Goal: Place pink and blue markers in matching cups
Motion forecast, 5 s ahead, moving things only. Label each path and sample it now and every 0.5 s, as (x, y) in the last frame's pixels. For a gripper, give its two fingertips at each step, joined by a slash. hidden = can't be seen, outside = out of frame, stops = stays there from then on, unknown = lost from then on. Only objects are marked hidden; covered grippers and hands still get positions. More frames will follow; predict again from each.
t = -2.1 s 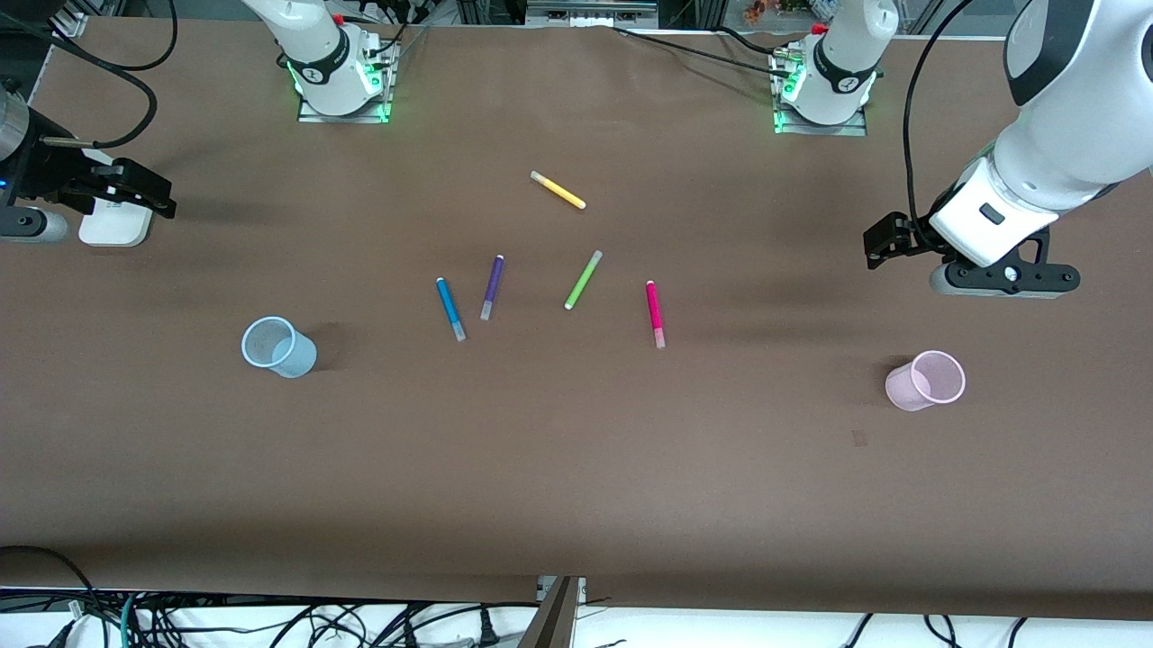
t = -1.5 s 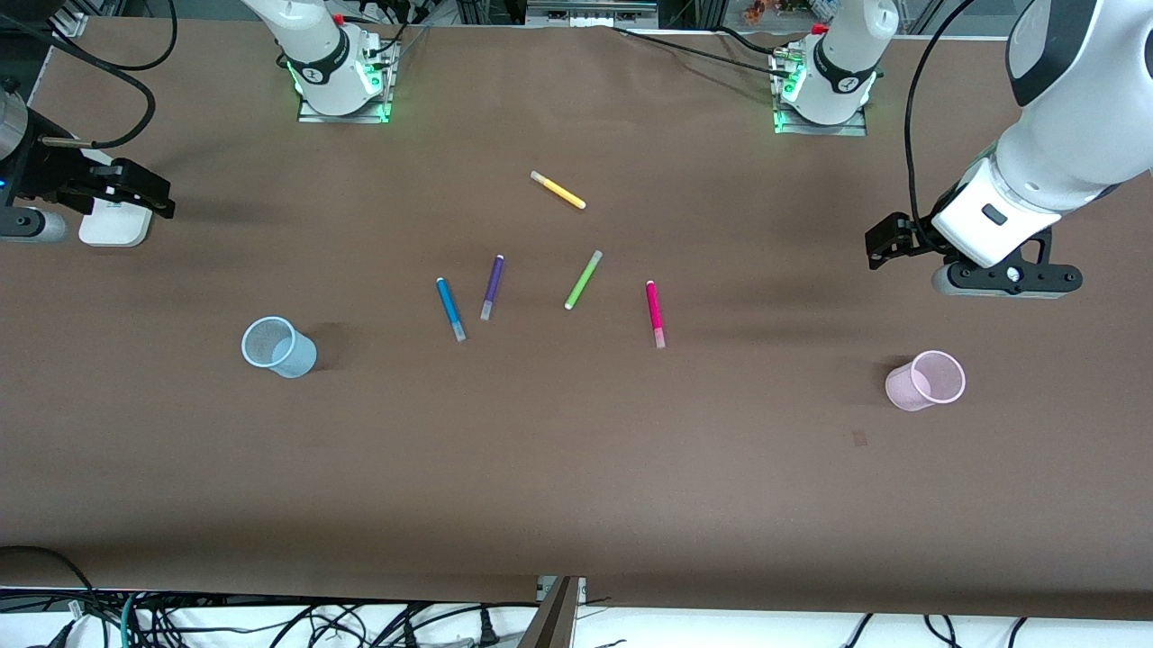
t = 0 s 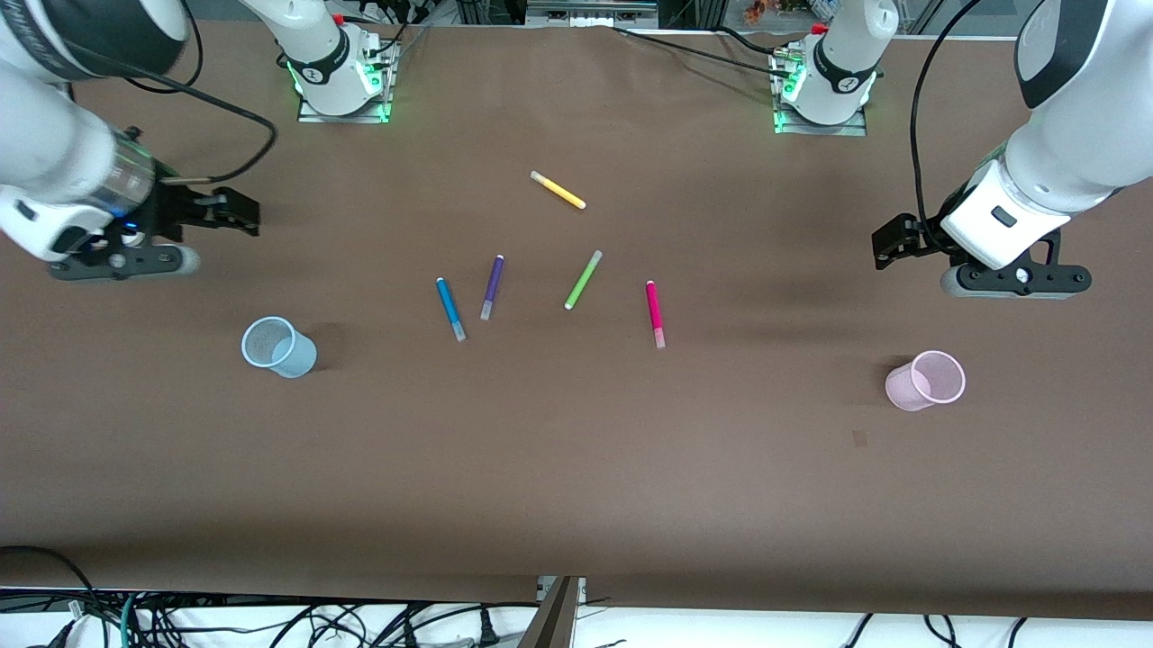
robot's left gripper: (879, 262)/(948, 264) (880, 262)/(949, 264) (880, 262)/(949, 264) (881, 262)/(950, 264) (881, 262)/(950, 264) (881, 262)/(950, 264) (881, 262)/(950, 264) (880, 262)/(949, 264) (832, 256)/(898, 263) (751, 274)/(810, 283) (673, 305)/(723, 308)
robot's right gripper: (182, 235)/(252, 230) (263, 254)/(327, 242) (337, 295)/(394, 279) (379, 325)/(429, 309) (407, 325)/(453, 310) (423, 332)/(467, 316) (430, 336)/(470, 321) (445, 333)/(454, 330) (440, 349)/(447, 344) (381, 359)/(389, 352) (345, 354)/(350, 345)

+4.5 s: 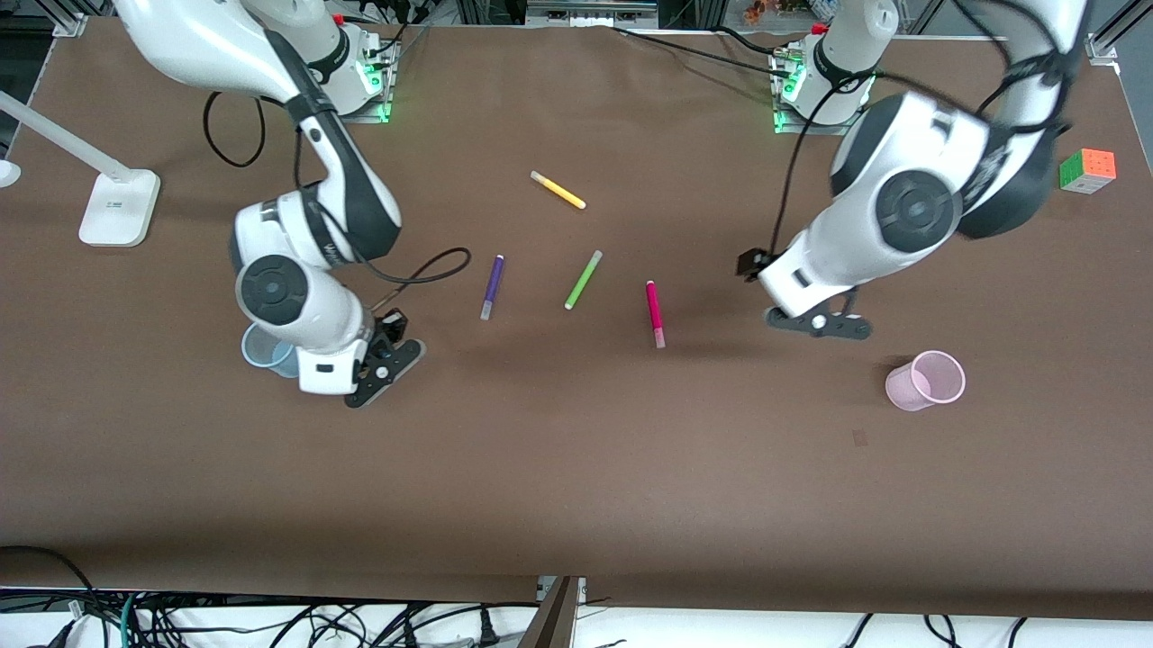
blue marker: hidden hidden (308, 347) (294, 344) (280, 340) (274, 336) (275, 339) (277, 343) stops
pink marker: (654, 313) (654, 313) (654, 313) (654, 313) (654, 313) (654, 313) (694, 299) (788, 309) (891, 326) (994, 344) (960, 354)
robot's left gripper: (751, 275)/(809, 283) (673, 305)/(723, 309) (642, 317)/(688, 318) (638, 317)/(682, 315) (647, 322)/(668, 320) (654, 322)/(662, 321) (692, 324)/(701, 321) (795, 294)/(805, 288) (906, 316)/(909, 307) (991, 356)/(988, 346) (958, 367)/(955, 358)
robot's right gripper: (380, 359)/(388, 352) (345, 354)/(350, 345) (314, 353)/(317, 343) (296, 351)/(297, 341) (296, 347)/(296, 337) (289, 337)/(288, 327) (289, 337)/(288, 328) (287, 336)/(286, 326) (285, 340)/(283, 321) (271, 359)/(270, 306) (265, 343)/(283, 297)

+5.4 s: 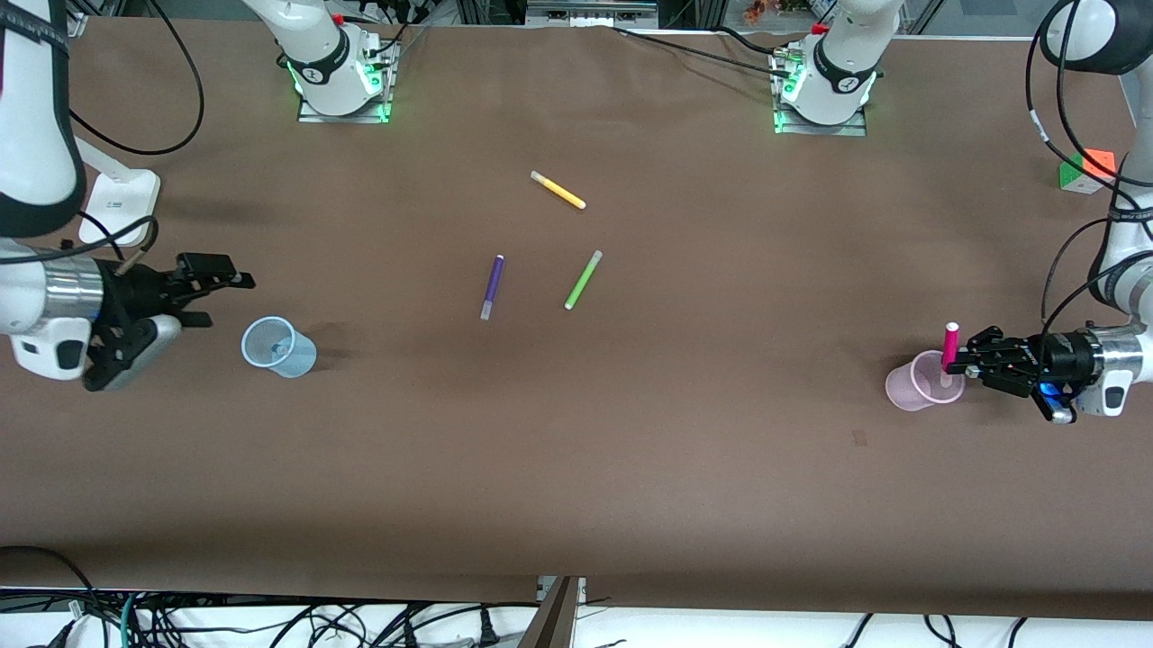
pink marker: (948, 353) (944, 353) (933, 377) (930, 377) stops
robot's left gripper: (949, 368)/(946, 360) (945, 367)/(941, 360) (950, 374)/(937, 351) (983, 378)/(966, 345) (1035, 326)/(1045, 302) (1002, 255)/(1056, 241) (900, 251)/(971, 241) (847, 257)/(917, 247) (885, 245)/(953, 239) (888, 234)/(958, 228) (883, 232)/(953, 227)
robot's right gripper: (211, 319)/(251, 283) (162, 268)/(220, 255) (152, 248)/(215, 242) (140, 246)/(205, 241) (98, 212)/(170, 210) (75, 187)/(149, 190) (78, 188)/(153, 189) (72, 192)/(147, 195) stops

